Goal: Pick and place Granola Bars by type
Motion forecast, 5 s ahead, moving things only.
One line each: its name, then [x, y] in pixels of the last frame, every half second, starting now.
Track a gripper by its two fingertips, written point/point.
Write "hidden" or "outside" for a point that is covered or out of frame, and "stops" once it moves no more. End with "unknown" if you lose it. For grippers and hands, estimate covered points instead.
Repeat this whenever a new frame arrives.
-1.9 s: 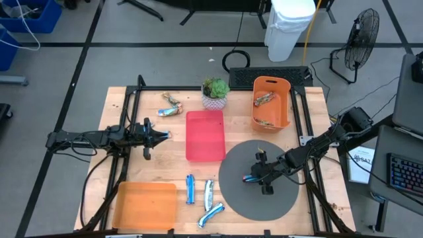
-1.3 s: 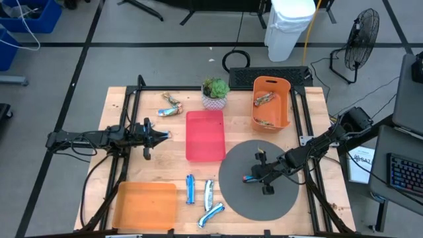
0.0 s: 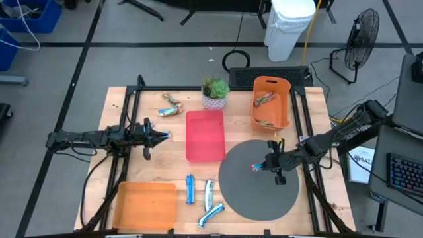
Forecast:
blue-wrapped granola bar: [261, 167] [263, 163] [265, 160] [266, 153] [264, 140] [265, 130] [266, 120] [273, 108] [279, 97] [280, 90] [276, 88]
robot's right gripper: [259, 166]/[259, 166] [261, 162]/[261, 162] [264, 159]/[264, 159] [262, 153]/[262, 153] [260, 135]/[260, 135] [261, 122]/[261, 122] [264, 113]/[264, 113] [271, 101]/[271, 101] [279, 89]/[279, 89] [281, 81]/[281, 81] [275, 82]/[275, 82]

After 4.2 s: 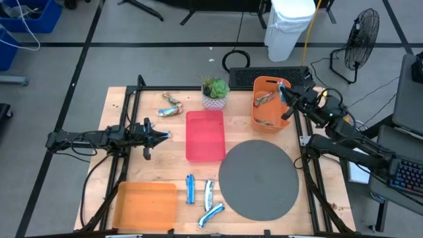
blue-wrapped granola bar: [282, 92] [279, 89] [276, 90] [277, 99] [280, 102] [281, 103] [279, 103] [279, 105] [279, 107] [278, 108] [275, 109]
robot's right gripper: [282, 85]/[282, 85] [277, 81]/[277, 81] [275, 86]/[275, 86] [273, 93]/[273, 93] [279, 97]/[279, 97] [282, 94]/[282, 94] [278, 92]/[278, 92] [277, 96]/[277, 96] [276, 99]/[276, 99] [276, 99]/[276, 99] [272, 98]/[277, 98]

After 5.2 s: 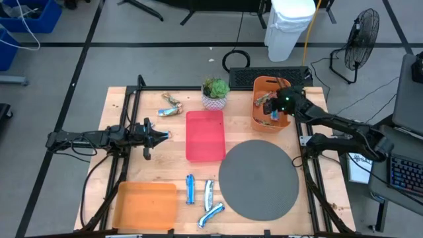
robot's right gripper: [266, 97]/[269, 96] [268, 108]/[269, 105] [268, 127]/[268, 127] [266, 134]/[266, 134] [267, 141]/[267, 141] [267, 148]/[267, 148] [265, 152]/[265, 152] [265, 154]/[265, 154] [263, 144]/[263, 144] stops

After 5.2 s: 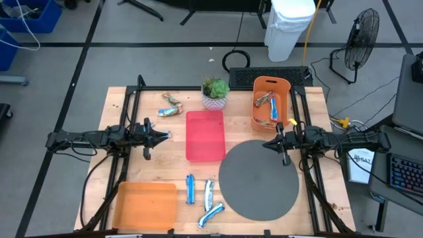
robot's left gripper: [168, 135]/[168, 138] [168, 135]/[168, 138] [168, 135]/[168, 138] [168, 135]/[168, 138] [168, 135]/[168, 138] [167, 133]/[167, 136] [162, 117]/[163, 120] [158, 94]/[164, 98] [160, 97]/[167, 99] [163, 95]/[170, 95] [162, 97]/[170, 97]

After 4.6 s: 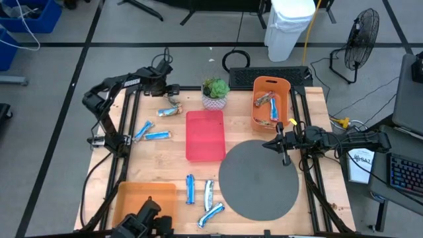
robot's left gripper: [163, 96]/[171, 95] [162, 98]/[170, 97] [166, 100]/[173, 100] [167, 101]/[171, 100] [171, 101]/[173, 100] [165, 103]/[168, 108] [166, 90]/[165, 96] [171, 94]/[172, 103] [173, 97]/[173, 105] [171, 101]/[171, 104] [172, 94]/[172, 94]

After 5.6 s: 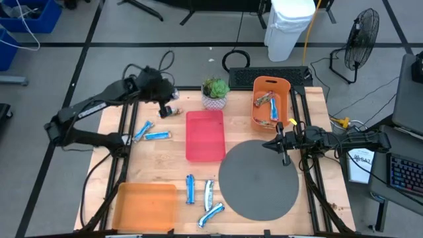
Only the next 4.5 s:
green and silver granola bar: [172, 95] [174, 116] [180, 126] [176, 143] [181, 126] [195, 121] [203, 120] [203, 120] [203, 122] [204, 123]
robot's left gripper: [175, 96]/[175, 96] [180, 118]/[180, 118] [185, 128]/[185, 128] [177, 147]/[177, 147] [184, 121]/[184, 122] [201, 122]/[201, 122] [207, 123]/[207, 123] [201, 119]/[202, 119] [201, 119]/[202, 121] [193, 115]/[195, 119]

